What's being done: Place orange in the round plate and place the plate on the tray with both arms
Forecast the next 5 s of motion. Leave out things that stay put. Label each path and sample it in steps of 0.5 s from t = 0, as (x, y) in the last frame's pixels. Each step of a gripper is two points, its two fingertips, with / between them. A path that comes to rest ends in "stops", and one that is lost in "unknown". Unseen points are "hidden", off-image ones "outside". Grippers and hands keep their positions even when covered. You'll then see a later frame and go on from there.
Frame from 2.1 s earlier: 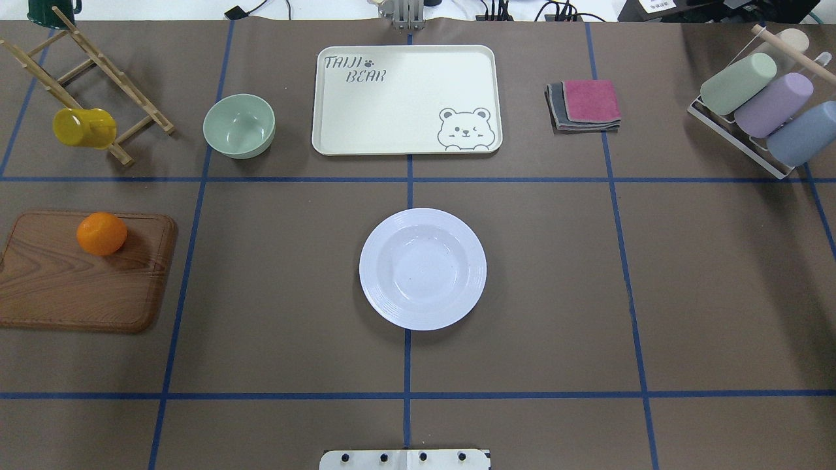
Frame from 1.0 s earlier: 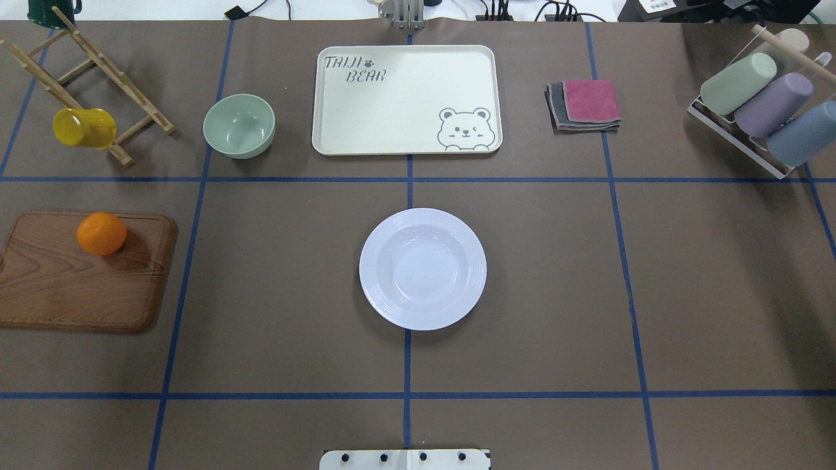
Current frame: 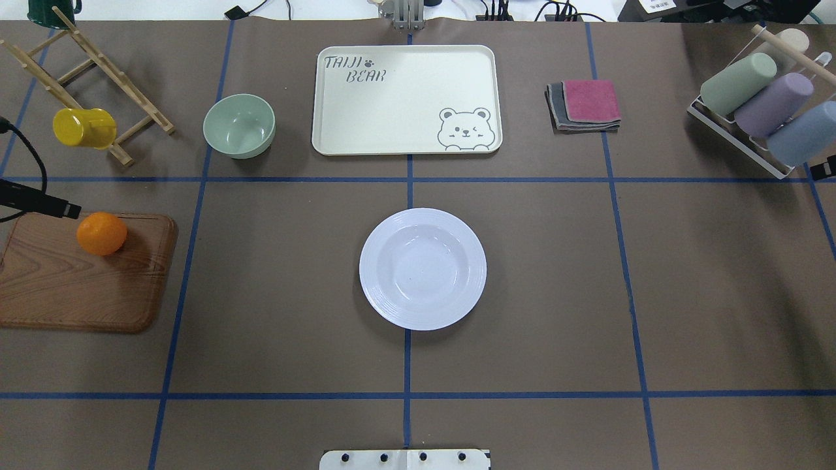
orange: (102, 234) (102, 234) (121, 222) (143, 210) (170, 198) (307, 214) (405, 240) (422, 250) stops
robot's left gripper: (33, 198)/(74, 211) (77, 220)/(118, 235) (86, 220)/(126, 234) (97, 223)/(128, 235) (156, 190)/(193, 198) (288, 205)/(331, 206) (394, 240)/(435, 237) (401, 250)/(447, 248) (365, 231)/(416, 235) (197, 170)/(250, 188) outside/(30, 152)
robot's right gripper: (817, 178)/outside (818, 179)/outside (819, 178)/outside (819, 177)/outside (806, 170)/outside (755, 160)/(799, 171) (727, 162)/(765, 179) (723, 165)/(761, 181) (713, 162)/(748, 184) (662, 165)/(691, 198) (581, 210)/(606, 245)

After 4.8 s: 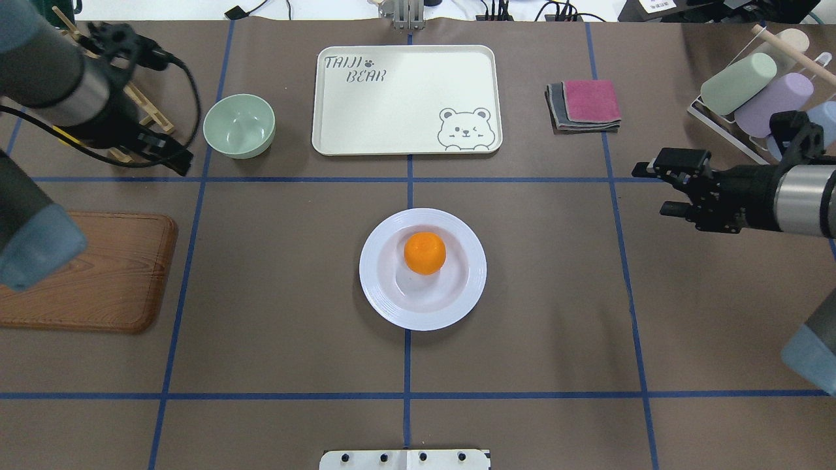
orange: (425, 253) (425, 253) (425, 253) (425, 253) (424, 253) (419, 247) (411, 233) (411, 218) (407, 185) (405, 110) (404, 76)
white round plate: (423, 269) (423, 269) (423, 269) (423, 269) (423, 268) (419, 262) (411, 249) (412, 236) (414, 200) (411, 124) (409, 84)
robot's left gripper: (62, 137)/(115, 158) outside outside outside stops
robot's right gripper: (609, 188)/(635, 223) (550, 247)/(573, 281) (509, 291)/(528, 323) (470, 301)/(487, 335) (446, 291)/(466, 325) (442, 270)/(459, 300) (446, 271)/(452, 281) (449, 255)/(450, 258) (449, 184)/(450, 187) (435, 109)/(436, 112) (429, 103)/(432, 116)

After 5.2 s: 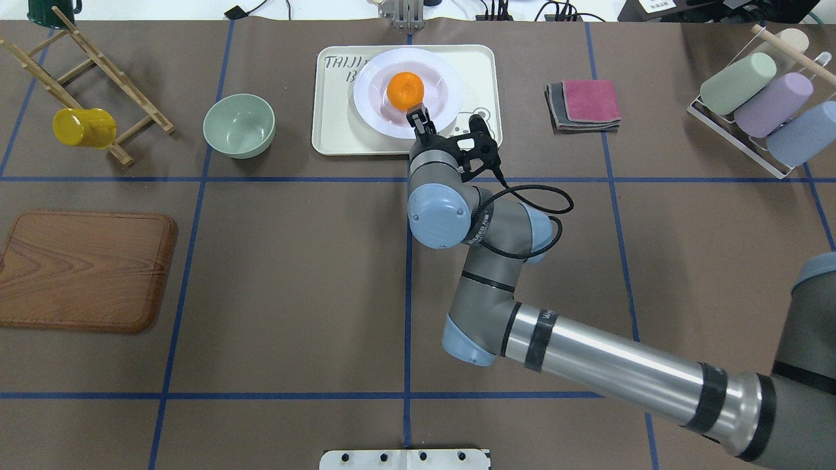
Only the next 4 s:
orange: (405, 90) (418, 100) (422, 101) (425, 98) stops
robot's right gripper: (427, 117)/(441, 144) (464, 123)/(505, 154) (574, 92)/(628, 106) (711, 97)/(767, 96) outside outside outside stops

